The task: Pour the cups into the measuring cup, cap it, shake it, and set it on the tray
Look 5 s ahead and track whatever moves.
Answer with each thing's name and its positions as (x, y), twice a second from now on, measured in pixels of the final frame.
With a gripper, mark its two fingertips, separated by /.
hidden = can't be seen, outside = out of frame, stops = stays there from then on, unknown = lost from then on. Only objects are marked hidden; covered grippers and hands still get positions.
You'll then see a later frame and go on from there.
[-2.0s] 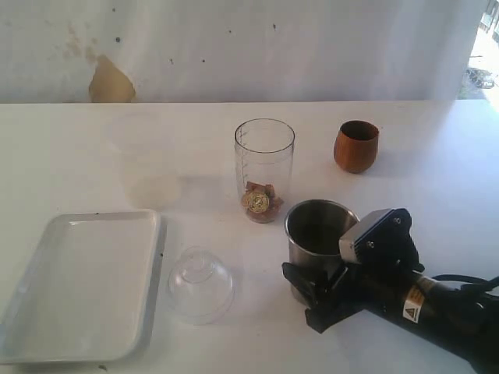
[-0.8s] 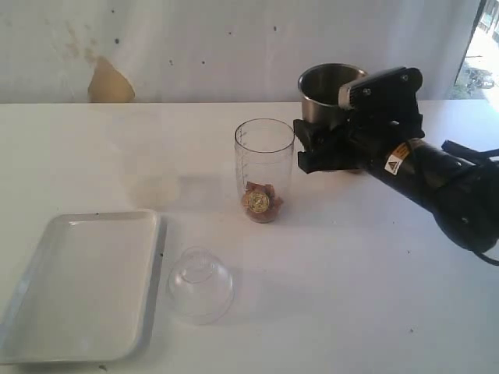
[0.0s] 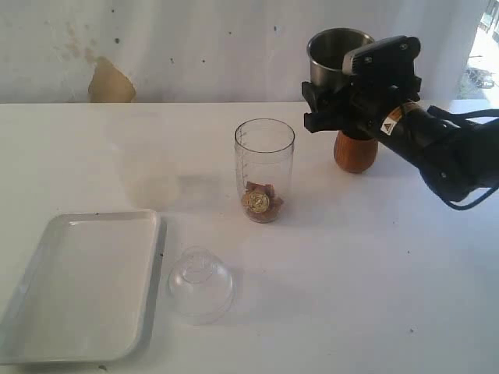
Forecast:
steel cup: (338, 76) (322, 73) (307, 71) (306, 70) (315, 69) (324, 68) (317, 72) (309, 78) (306, 78) stops
robot's right gripper: (303, 86)/(345, 71) (282, 99)/(319, 79) (276, 95)/(310, 66) (281, 63)/(319, 36) (310, 77)/(344, 46) (298, 91)/(328, 58) (289, 99)/(317, 63) (285, 104)/(312, 68) (282, 102)/(305, 62) stops

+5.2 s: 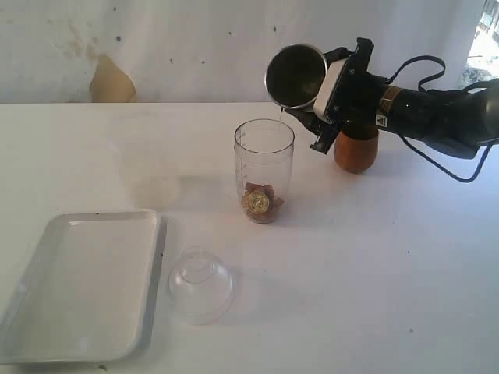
steel cup: (302, 79) (301, 80) (300, 83) (300, 86) (300, 87) (300, 89) (300, 90) (300, 87) (307, 72) (315, 75) (320, 93)
robot's right gripper: (284, 105)/(303, 61) (285, 106)/(302, 61) (286, 106)/(301, 60) (287, 107)/(299, 60) (288, 107)/(299, 59) (288, 107)/(298, 59) (288, 106)/(297, 59) (288, 106)/(298, 58) (285, 93)/(311, 53) (289, 72)/(322, 57) (290, 100)/(322, 90)

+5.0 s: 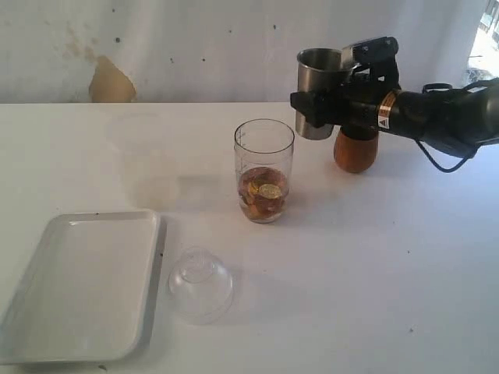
steel cup: (320, 93) (320, 112) (321, 135) (316, 153) (309, 161) (302, 162) (305, 156) (301, 149) (288, 146) (291, 140) (292, 140)
clear measuring cup: (264, 171) (264, 171) (264, 171) (264, 171) (260, 172) (254, 174) (253, 175) stops
robot's right gripper: (290, 100)/(322, 90) (301, 117)/(330, 107) (296, 146)/(323, 132) (287, 160)/(311, 142) (286, 170)/(309, 152) (274, 173)/(297, 154) (279, 167)/(304, 146) (277, 159)/(304, 142) (264, 154)/(291, 136) (267, 149)/(294, 132) (266, 147)/(294, 134)

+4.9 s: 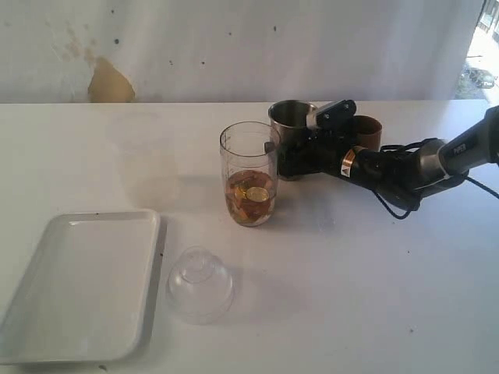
robot's right gripper: (266, 147)/(294, 134) (266, 147)/(294, 134) (265, 148)/(297, 134) (261, 152)/(299, 133) (264, 148)/(303, 129) (262, 150)/(300, 129) (262, 145)/(300, 124) (266, 142)/(304, 122) (270, 148)/(308, 127) (277, 143)/(318, 120) (278, 145)/(319, 121)

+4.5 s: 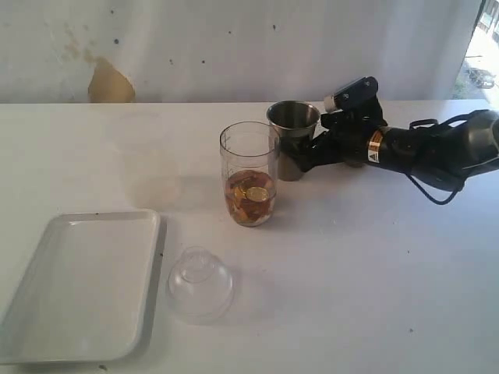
robot's right gripper: (277, 143)/(318, 120) (278, 145)/(319, 121) (283, 111)/(328, 88) (291, 59)/(344, 51) (178, 76)/(197, 70) (96, 100)/(113, 86) outside (272, 94)/(275, 92) (213, 248)/(254, 216) (172, 269)/(212, 240) (174, 281)/(213, 252)

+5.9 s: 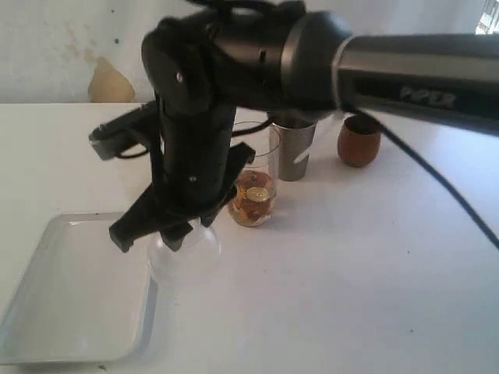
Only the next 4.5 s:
clear dome lid: (184, 253) (212, 117) (262, 124) (254, 122) (250, 123) (249, 125) (249, 125) (249, 125) (251, 125) (258, 112)
robot's right gripper: (172, 245)/(201, 222) (202, 109)/(232, 88) (252, 111)/(281, 96) (245, 108)/(274, 93) (239, 106)/(267, 93) (239, 112)/(267, 99) (238, 113)/(266, 100) (236, 113)/(264, 99) (238, 111)/(266, 97) (248, 92)/(278, 77)

